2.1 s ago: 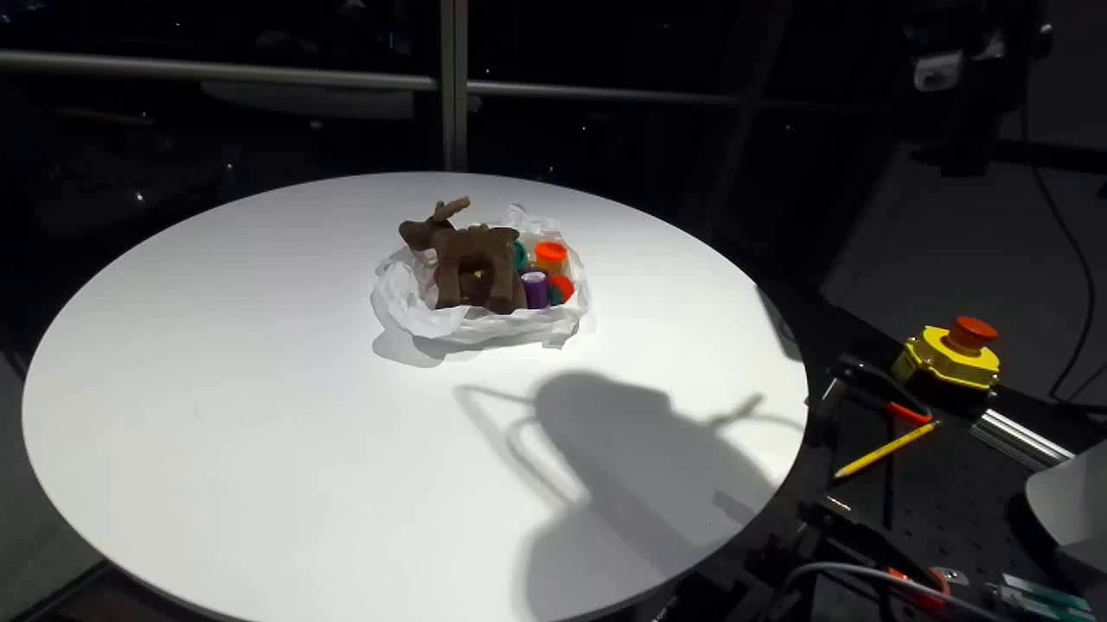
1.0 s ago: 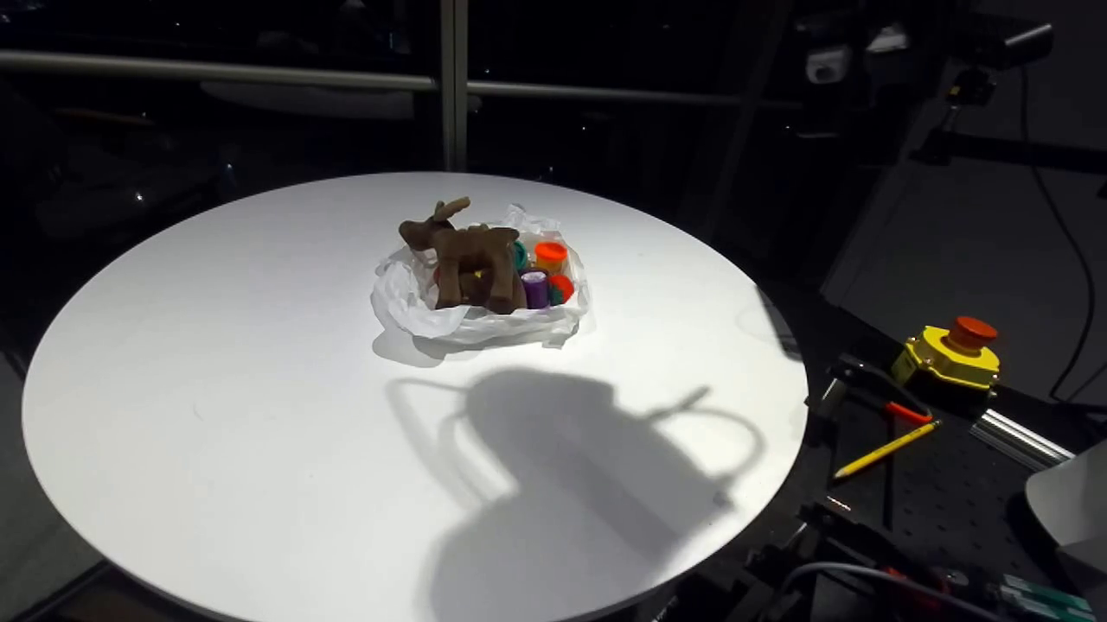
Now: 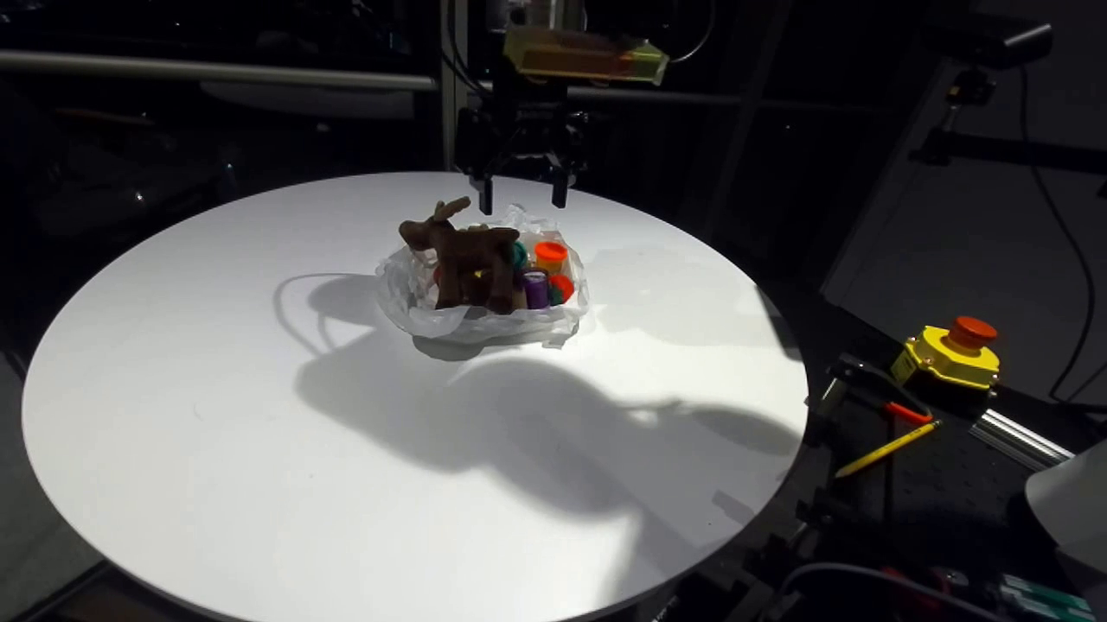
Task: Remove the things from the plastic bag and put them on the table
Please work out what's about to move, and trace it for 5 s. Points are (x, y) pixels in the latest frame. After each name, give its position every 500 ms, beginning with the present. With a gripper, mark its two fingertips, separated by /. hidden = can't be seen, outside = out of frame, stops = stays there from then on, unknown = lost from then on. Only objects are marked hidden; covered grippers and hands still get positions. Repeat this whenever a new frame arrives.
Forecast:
brown plush moose: (467, 259) (467, 264) (465, 262) (462, 255) (457, 248) (497, 331) (500, 382) (495, 408) stops
gripper: (557, 204)/(491, 211) (511, 226)/(450, 235) (496, 240)/(464, 247) (479, 234)/(474, 235) (464, 209)/(459, 209) (517, 293)/(512, 294) (533, 345)/(514, 351) (518, 255)/(457, 255) (510, 251)/(445, 255) (500, 282)/(438, 290) (490, 293)/(436, 300)

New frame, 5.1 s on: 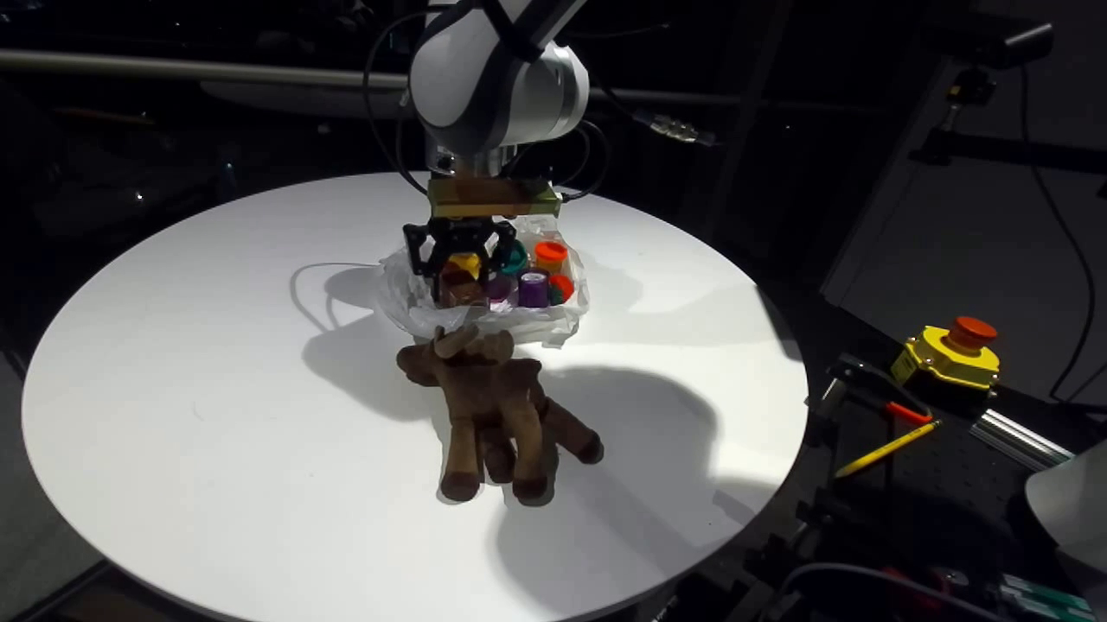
brown spice bottle with red cap: (458, 287) (453, 278) (471, 267) (531, 297) (579, 372) (582, 390) stops
gripper: (483, 292)/(437, 298) (472, 288)/(440, 291) (475, 245)/(440, 246) (551, 292)/(516, 297) (598, 369)/(563, 381) (599, 380)/(563, 394) (551, 270)/(481, 272) (548, 220)/(485, 218) (545, 246)/(485, 248) (537, 264)/(493, 267) (525, 261)/(491, 262)

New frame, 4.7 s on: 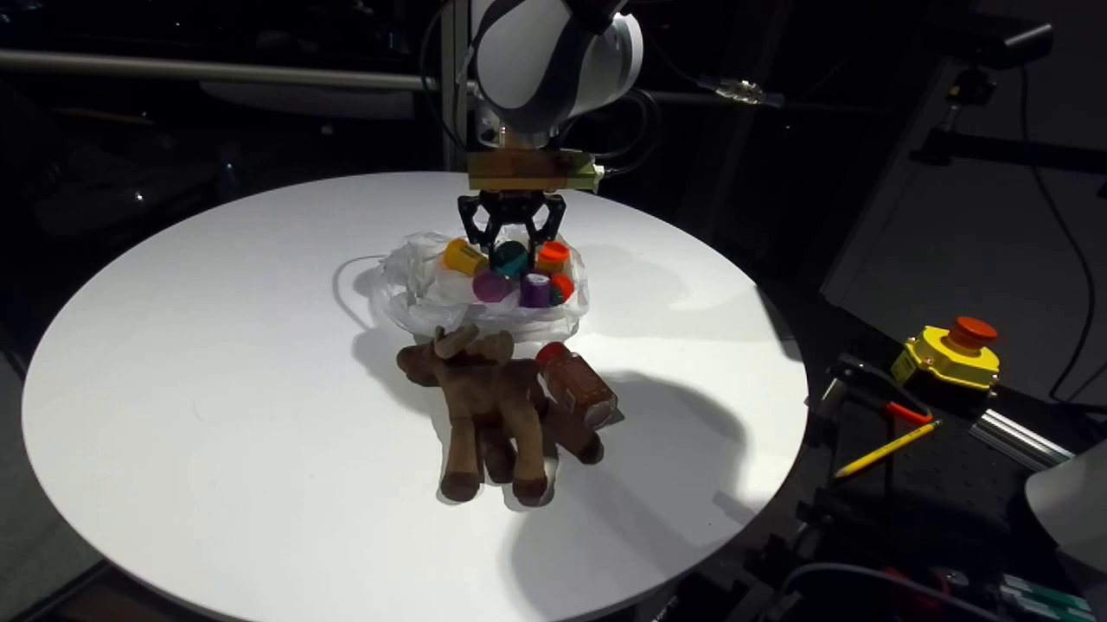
tub with teal lid: (510, 261) (504, 245) (530, 236) (570, 267) (584, 287) (601, 318) (607, 344) stops
gripper: (529, 264)/(495, 266) (520, 250)/(485, 250) (547, 240)/(510, 232) (587, 271)/(549, 259) (594, 283)/(555, 269) (621, 331)/(582, 319) (634, 341)/(581, 324) (605, 276)/(540, 254) (589, 220)/(527, 212) (576, 208)/(514, 205) (574, 245)/(511, 246)

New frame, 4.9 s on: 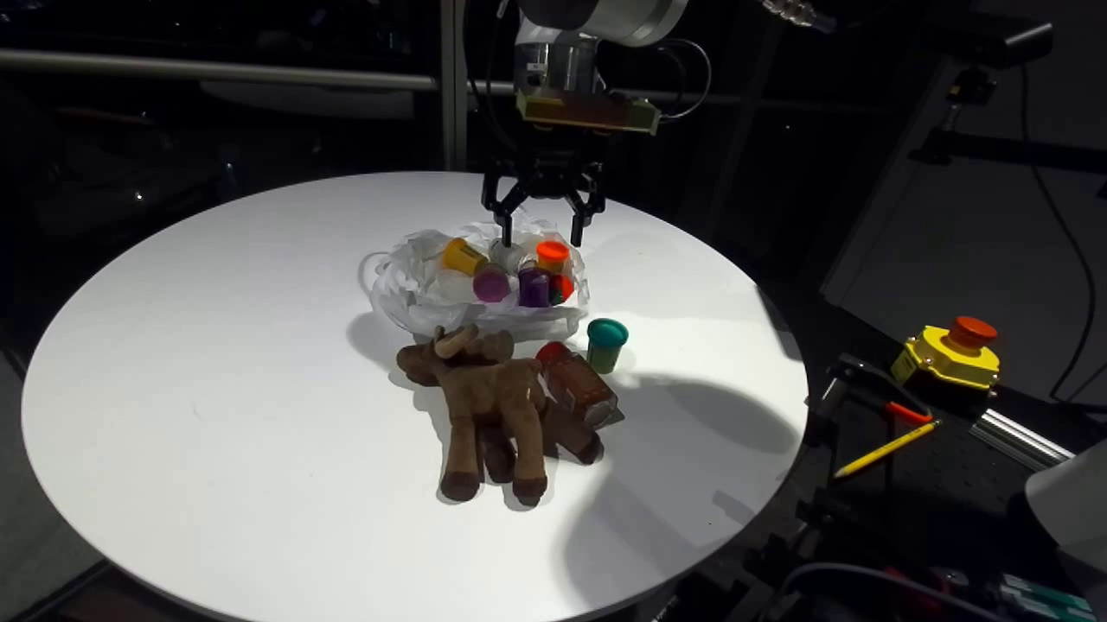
purple tub: (534, 290) (534, 290) (534, 290) (532, 289) (529, 289) (536, 276) (591, 261) (613, 270) (618, 287) (621, 299) (621, 299)
gripper: (574, 244)/(511, 246) (575, 244)/(512, 245) (574, 260)/(513, 263) (567, 287)/(510, 292) (546, 294)/(508, 296) (547, 282)/(518, 284) (607, 258)/(575, 260) (642, 297)/(613, 298) (633, 295)/(594, 296) (609, 252)/(552, 251) (546, 259)/(486, 263)

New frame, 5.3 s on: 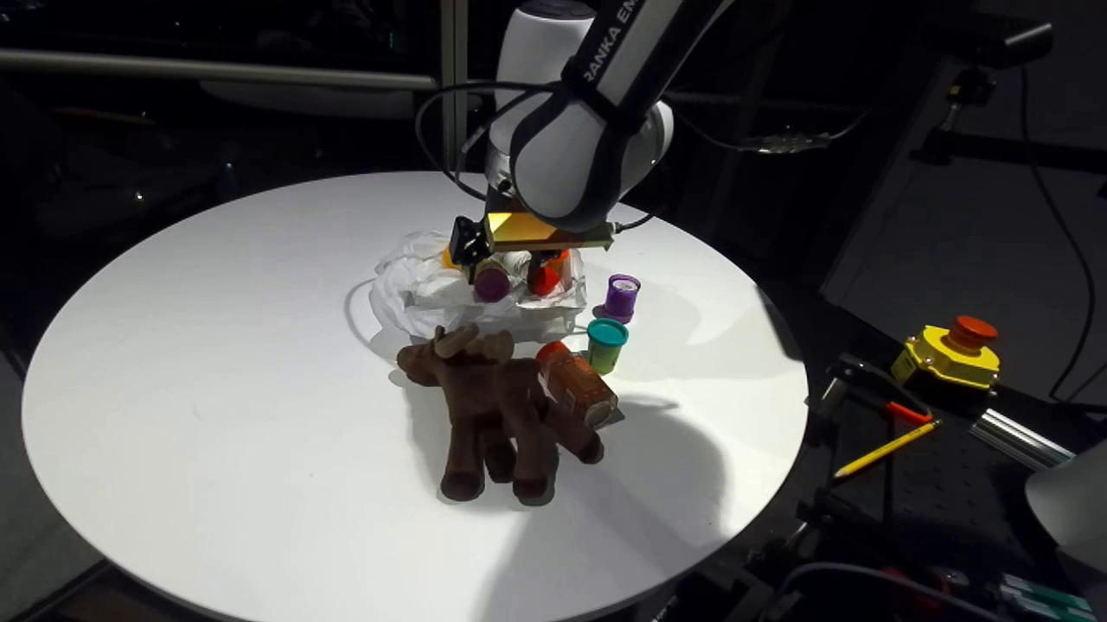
tub with pink lid: (491, 283) (494, 280) (496, 276) (548, 262) (626, 271) (664, 309) (669, 343) stops
gripper: (528, 275)/(472, 280) (511, 276)/(463, 280) (503, 274)/(478, 275) (553, 257)/(527, 256) (649, 271)/(621, 269) (667, 309)/(639, 308) (678, 344)/(650, 345) (661, 294)/(602, 293) (573, 238)/(510, 245) (520, 243)/(465, 256) (492, 242)/(441, 256)

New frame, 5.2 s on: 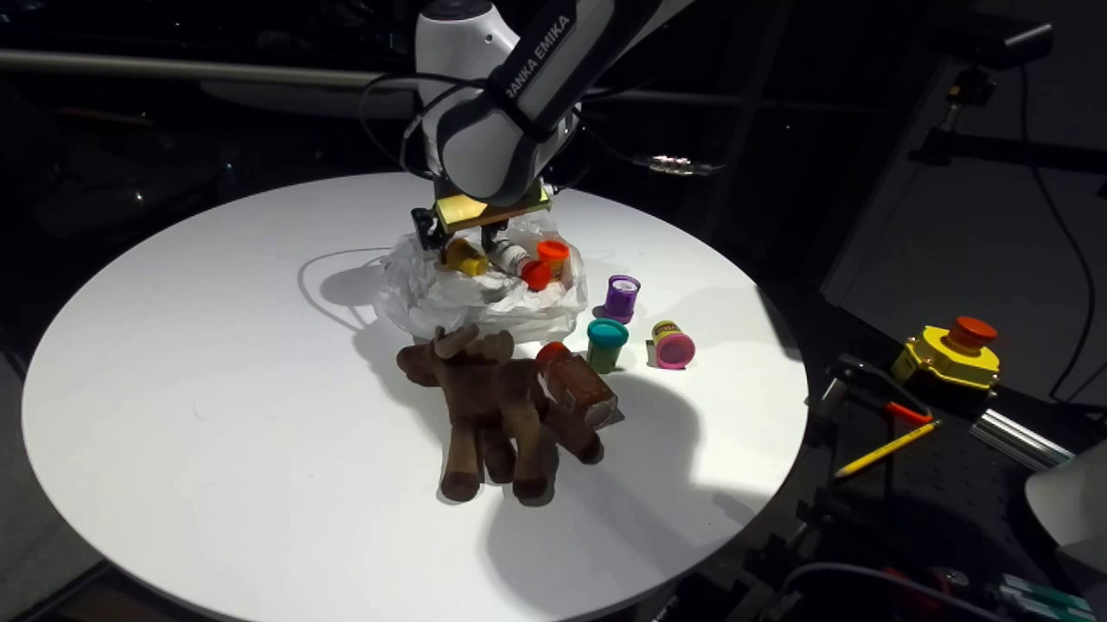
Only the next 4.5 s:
yellow tub: (464, 257) (465, 254) (470, 240) (527, 226) (547, 247) (563, 252) (605, 241) (627, 253) (626, 271) (626, 271)
gripper: (484, 247)/(444, 259) (476, 249)/(449, 258) (480, 235)/(452, 244) (539, 222)/(509, 227) (565, 249)/(534, 253) (569, 251)/(538, 252) (618, 235)/(588, 234) (647, 251)/(617, 248) (644, 249)/(598, 241) (591, 215)/(534, 197)

